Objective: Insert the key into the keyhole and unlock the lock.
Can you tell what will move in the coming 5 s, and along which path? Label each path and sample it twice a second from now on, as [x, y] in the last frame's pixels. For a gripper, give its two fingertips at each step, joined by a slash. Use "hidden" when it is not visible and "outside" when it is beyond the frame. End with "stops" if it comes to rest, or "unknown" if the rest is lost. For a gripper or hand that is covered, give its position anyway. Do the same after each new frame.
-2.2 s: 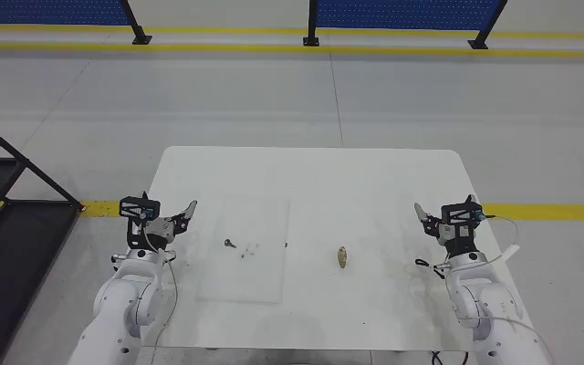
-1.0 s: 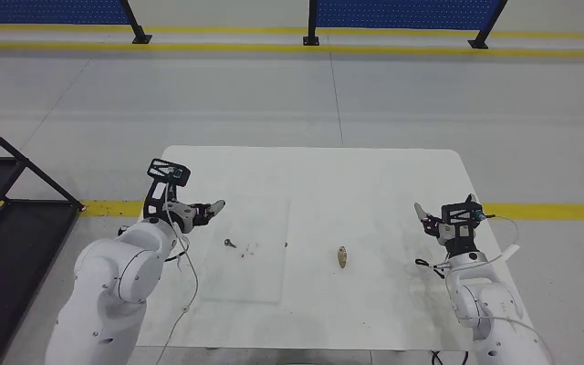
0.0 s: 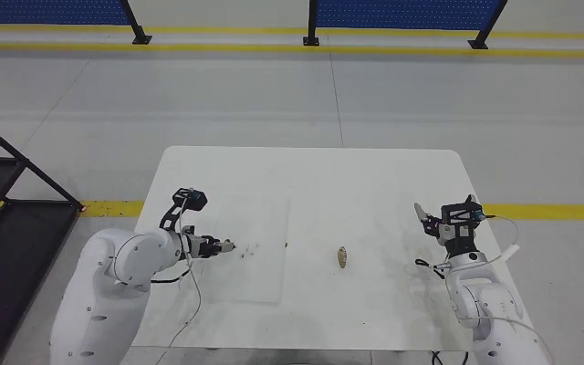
small silver key: [230, 244] [230, 244] [230, 244] [230, 244] [230, 244] [230, 244] [230, 244] [233, 239] [220, 229] [207, 219] [202, 219]
robot's left gripper: [191, 236]/[236, 248] [202, 241]/[238, 250] [215, 242]/[234, 247] [222, 244]/[235, 247] [224, 244]/[232, 246] [225, 242]/[235, 244] [229, 241]/[235, 242] [236, 237]/[236, 237] [237, 218]/[237, 217] [203, 216]/[203, 215] [197, 215]/[197, 215]

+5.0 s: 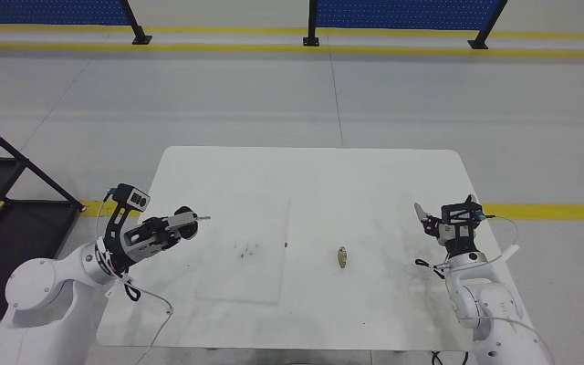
brass padlock: [342, 257] [342, 257] [342, 257] [342, 257] [342, 257] [342, 257] [342, 257] [342, 257] [339, 250] [335, 238] [330, 225]
robot's right gripper: [412, 205]/[470, 198] [362, 218]/[412, 181] [325, 248]/[360, 201] [320, 249]/[356, 205] [321, 262]/[358, 226] [321, 273]/[356, 236] [325, 276]/[361, 241] [324, 277]/[359, 244] [325, 274]/[356, 246] [339, 255]/[339, 254] [320, 223]/[320, 223]

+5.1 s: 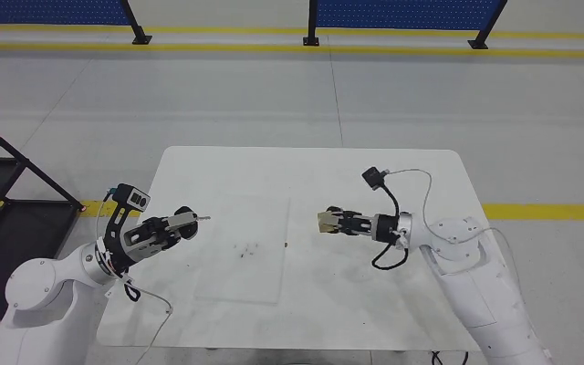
small silver key: [202, 219] [202, 219] [210, 222] [252, 234] [275, 235] [283, 233] [285, 231] stops
brass padlock: [329, 223] [331, 222] [332, 221] [329, 220] [322, 221] [312, 224] stops
robot's left gripper: [197, 215]/[197, 215] [197, 215]/[197, 215] [197, 215]/[197, 215] [256, 234]/[256, 234] [273, 232]/[273, 232] [280, 228]/[280, 228] [282, 227]/[282, 227] stops
robot's right gripper: [320, 220]/[321, 220] [325, 218]/[324, 218] [325, 218]/[324, 218] [323, 215]/[323, 215] [316, 214]/[315, 214] [304, 220]/[304, 221] stops

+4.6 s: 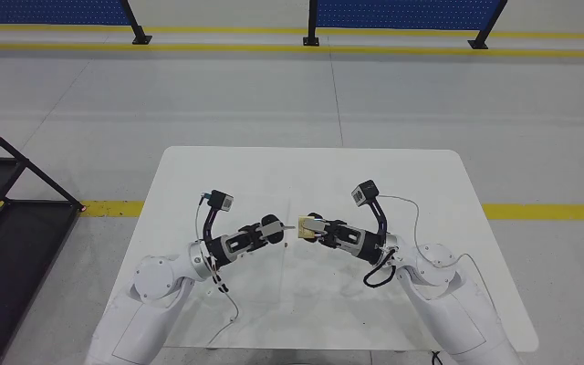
small silver key: [287, 228] [287, 228] [288, 228] [290, 228] [292, 229] [277, 222] [274, 221] [276, 229] [276, 233] [276, 235] [270, 234]
robot's left gripper: [283, 224]/[283, 224] [284, 225]/[284, 225] [286, 225]/[286, 225] [287, 225]/[287, 225] [290, 226]/[290, 226] [273, 217]/[273, 217] [270, 218]/[270, 218] [270, 233]/[270, 233] [277, 239]/[277, 240] [276, 246]/[276, 246] [266, 237]/[266, 237]

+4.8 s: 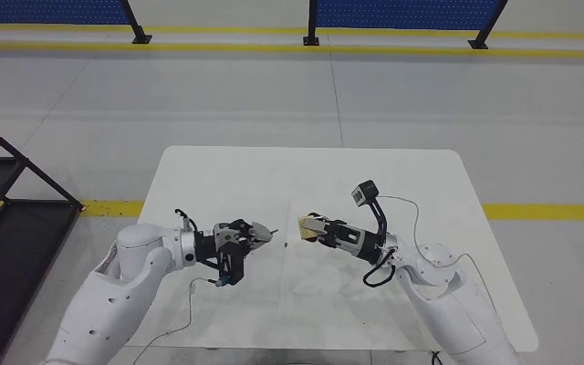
small silver key: [270, 233] [270, 236] [271, 239] [271, 242] [274, 241] [279, 239] [283, 237] [285, 236] [288, 234] stops
robot's left gripper: [273, 236]/[273, 237] [266, 239]/[265, 239] [270, 241]/[270, 241] [269, 247]/[269, 247] [272, 245]/[272, 245] [277, 245]/[277, 245] [282, 241]/[282, 241] [284, 239]/[284, 239] [286, 239]/[286, 239] stops

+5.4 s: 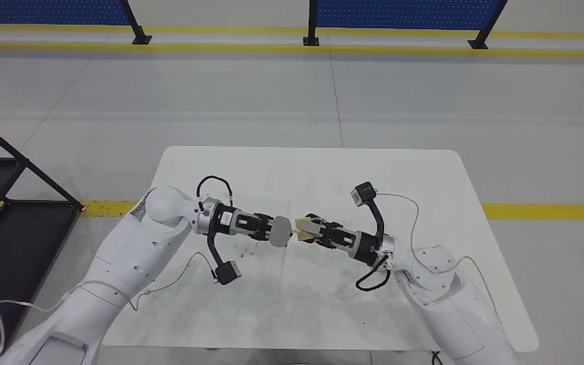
robot's left gripper: [292, 236]/[292, 236] [295, 234]/[295, 234] [294, 231]/[294, 235] [274, 201]/[278, 234] [264, 178]/[277, 218] [257, 162]/[270, 223] [250, 166]/[269, 221] [252, 174]/[274, 207] [261, 199]/[276, 216] [272, 207]/[276, 220] [284, 218]/[284, 229]

